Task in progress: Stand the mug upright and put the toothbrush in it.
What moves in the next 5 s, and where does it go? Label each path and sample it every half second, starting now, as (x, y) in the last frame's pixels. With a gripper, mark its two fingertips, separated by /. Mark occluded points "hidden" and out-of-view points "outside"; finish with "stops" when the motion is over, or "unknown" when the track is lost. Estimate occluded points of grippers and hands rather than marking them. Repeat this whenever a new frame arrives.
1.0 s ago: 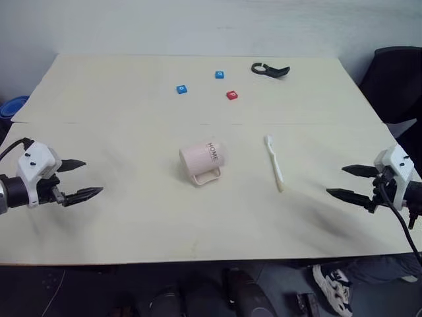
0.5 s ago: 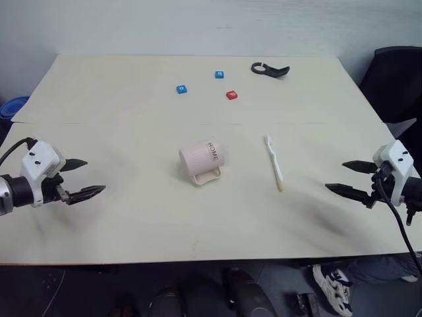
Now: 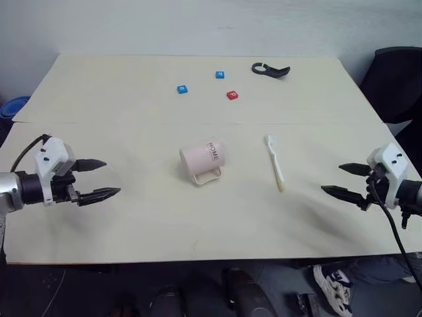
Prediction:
pink mug: (202, 161) (206, 160) (205, 155) (204, 150) (206, 149) (208, 147) (210, 149) (210, 151) (213, 149) (215, 146) (213, 151)
white toothbrush: (275, 163) (278, 164) (280, 164) (282, 164) stops
left gripper: (107, 164)/(121, 189) (202, 174)/(204, 206) (200, 167)/(203, 192) (198, 159)/(202, 177) (198, 152)/(200, 163) (201, 149)/(204, 161) (196, 158)/(196, 176) (204, 159)/(205, 172) (212, 159)/(218, 167) (222, 156)/(234, 161) (220, 159)/(236, 176)
right gripper: (338, 166)/(320, 187) (303, 187)/(294, 217) (305, 181)/(293, 212) (307, 174)/(293, 207) (305, 173)/(291, 205) (307, 174)/(292, 205) (306, 175)/(289, 205) (307, 173)/(289, 204) (309, 169)/(291, 200) (309, 164)/(290, 195) (307, 165)/(289, 195)

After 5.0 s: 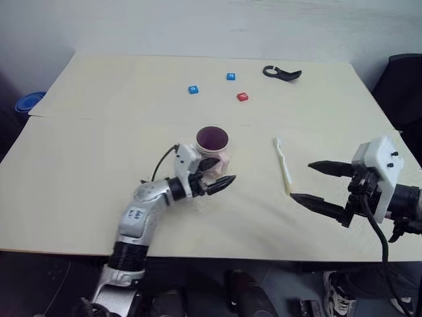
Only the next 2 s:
pink mug: (213, 151) (206, 150) (202, 149) (194, 149) (186, 149)
white toothbrush: (284, 166) (277, 164) (274, 162) (268, 158) (216, 98)
left gripper: (220, 159)/(236, 176) (147, 178)/(154, 205) (141, 157)/(142, 192) (148, 151)/(150, 187) (125, 131)/(135, 161)
right gripper: (307, 165)/(289, 195) (295, 150)/(273, 168) (278, 153)/(258, 159) (268, 153)/(260, 158) (218, 96)/(211, 100)

